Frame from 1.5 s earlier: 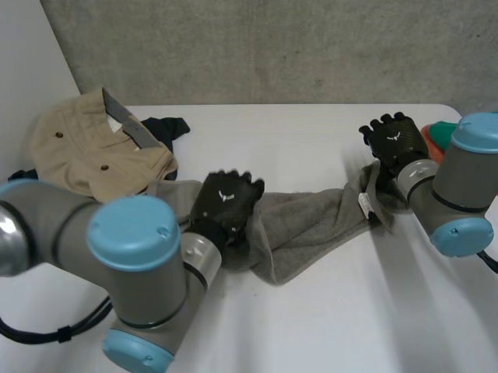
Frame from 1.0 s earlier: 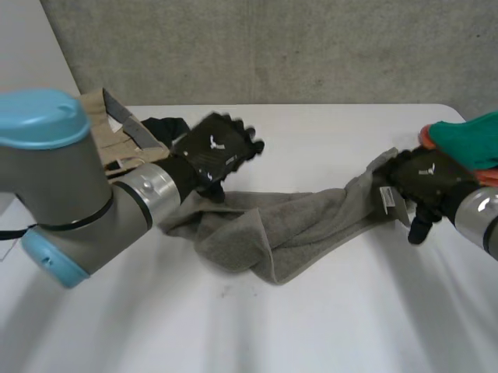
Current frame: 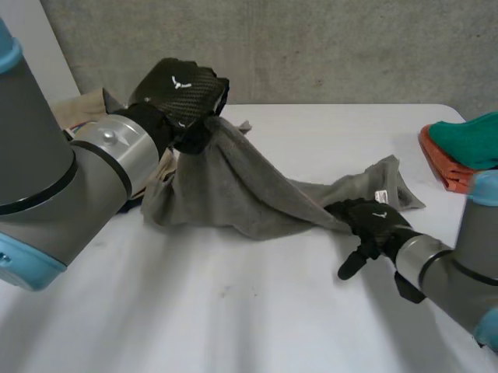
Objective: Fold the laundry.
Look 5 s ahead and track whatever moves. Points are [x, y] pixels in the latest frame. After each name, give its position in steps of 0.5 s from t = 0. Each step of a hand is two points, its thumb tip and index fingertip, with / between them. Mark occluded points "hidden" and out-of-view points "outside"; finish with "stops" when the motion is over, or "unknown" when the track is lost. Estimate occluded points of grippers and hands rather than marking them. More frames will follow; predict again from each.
gray towel: [263, 190] [281, 193] [298, 197] [300, 86] [309, 161] [316, 175] [314, 215] [277, 58] [295, 156] [302, 193] [302, 196]
left robot hand: [202, 143]/[221, 107] [201, 148]/[217, 113] [199, 153]/[212, 119] [178, 105]/[190, 64] [184, 191]/[199, 156] [166, 187]/[184, 147] [170, 184]/[186, 152] [143, 53]/[151, 32] [173, 192]/[188, 164] [178, 239]/[193, 210] [173, 245]/[186, 217]
right robot hand: [342, 275]/[326, 209] [380, 226]/[365, 179] [417, 178]/[403, 150] [428, 111]/[413, 83] [421, 204]/[414, 174] [481, 189]/[466, 160] [479, 198]/[452, 172] [478, 52]/[466, 35] [444, 172]/[432, 149] [440, 213]/[427, 189] [446, 215]/[434, 192]

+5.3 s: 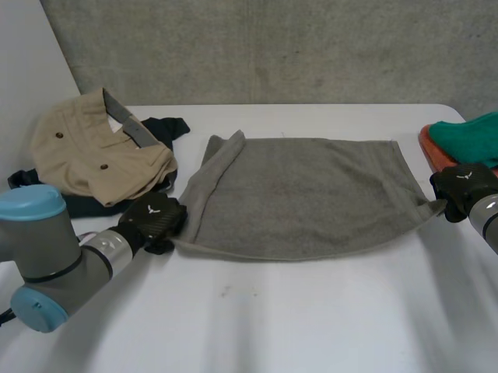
gray towel: [302, 198] [302, 211] [321, 214] [311, 8] [302, 175] [312, 235] [319, 222] [324, 217] stops
left robot hand: [170, 248]/[182, 221] [117, 249]/[139, 214] [160, 186]/[170, 162] outside [160, 249]/[171, 229] [168, 236]/[181, 215] [196, 199]/[211, 168] [207, 191]/[224, 154] [200, 191]/[218, 152] [195, 194]/[214, 148] [187, 198]/[210, 137]
right robot hand: [450, 217]/[437, 194] [486, 260]/[460, 229] [486, 185]/[468, 164] [495, 31]/[489, 4] [472, 212]/[448, 186] [486, 251]/[461, 225] [470, 214]/[456, 188] [471, 206]/[455, 176] [475, 196]/[464, 167] [482, 202]/[469, 141] [491, 221]/[484, 188]

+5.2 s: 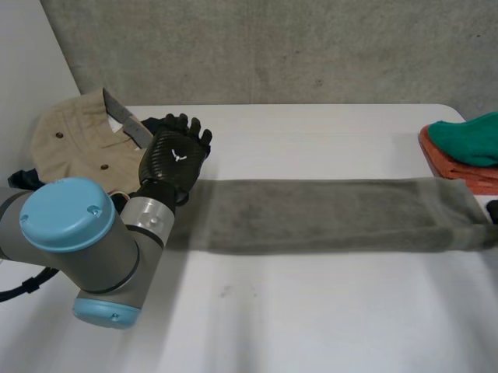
gray towel: [327, 216] [368, 231] [314, 226] [321, 226] [308, 227] [282, 228] stops
left robot hand: [184, 200]/[208, 132] [174, 194]/[200, 119] [173, 197]/[199, 121] [198, 199]/[228, 122] [222, 198]/[248, 119] [244, 194]/[263, 114] [237, 265]/[262, 204] [261, 208]/[285, 131] [240, 263]/[258, 199] [245, 235]/[269, 165] [248, 226]/[274, 153]
right robot hand: [495, 229]/[489, 206] [482, 190]/[474, 155] [235, 246]/[219, 214] [366, 242]/[347, 207] [379, 234]/[358, 184] [312, 223]/[293, 151] [321, 263]/[300, 204] [334, 238]/[311, 173] [317, 255]/[297, 197] [323, 273]/[298, 210] [316, 274]/[291, 213]

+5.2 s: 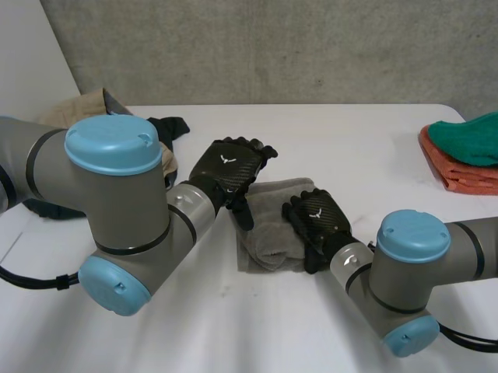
gray towel: [282, 226] [338, 151] [394, 75] [429, 63] [451, 93] [472, 123] [476, 129] stops
khaki shorts: [101, 149] [101, 149] [101, 149] [101, 149] [101, 149] [101, 149] [112, 146] [132, 140] [174, 153] [249, 196] [278, 213]
left robot hand: [248, 227]/[275, 154] [257, 205]/[285, 125] [266, 184]/[296, 96] [274, 178]/[310, 85] [283, 184]/[325, 86] [292, 189]/[341, 86] [225, 130]/[253, 41] [203, 129]/[223, 76] [188, 145]/[204, 104] [187, 186]/[203, 123] [191, 232]/[207, 180]
right robot hand: [310, 269]/[286, 211] [367, 183]/[348, 135] [424, 98]/[411, 58] outside outside outside outside outside [406, 224]/[376, 155] [372, 234]/[337, 167] [349, 245]/[318, 194]

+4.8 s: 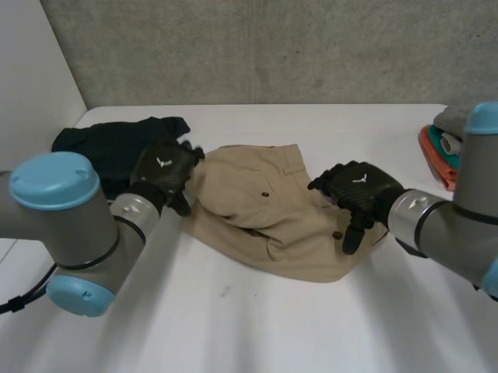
khaki shorts: [279, 214] [276, 210] [277, 206] [292, 211] [307, 217] [310, 218] [300, 207] [299, 196] [304, 179] [299, 198] [296, 192]
left robot hand: [186, 213]/[202, 154] [198, 249]/[214, 207] [210, 225]/[224, 193] [211, 160]/[221, 105] [212, 95]/[218, 18] [231, 281]/[256, 228] [246, 277]/[263, 230] [244, 230]/[260, 194] [206, 165]/[218, 132] [196, 177]/[207, 148] [188, 193]/[200, 160]
right robot hand: [348, 250]/[310, 186] [350, 238]/[326, 201] [351, 219]/[330, 181] [359, 166]/[340, 111] [367, 114]/[351, 40] [407, 273]/[380, 235] [396, 266]/[369, 217] [386, 224]/[365, 197] [414, 155]/[394, 130] [388, 170]/[370, 142] [386, 178]/[366, 149]

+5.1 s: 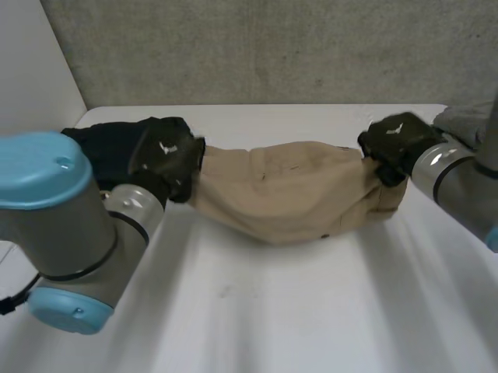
khaki shorts: [296, 191] [285, 197] [285, 197] [287, 205] [290, 213] [286, 141] [275, 83] [278, 180] [290, 210] [296, 224] [294, 218]
left robot hand: [187, 197]/[199, 162] [198, 202]/[214, 141] [204, 242]/[221, 197] [205, 219]/[221, 179] [206, 195]/[220, 161] [191, 116]/[202, 90] [178, 105]/[189, 81] [197, 223]/[216, 191] [210, 199]/[230, 161] [224, 178]/[243, 134] [232, 167]/[248, 118]
right robot hand: [385, 180]/[365, 151] [370, 190]/[349, 130] [374, 228]/[351, 186] [382, 212]/[358, 178] [390, 197]/[365, 169] [396, 124]/[378, 99] [385, 99]/[374, 74] [369, 207]/[348, 179] [381, 212]/[357, 181] [379, 201]/[358, 161] [367, 180]/[352, 128]

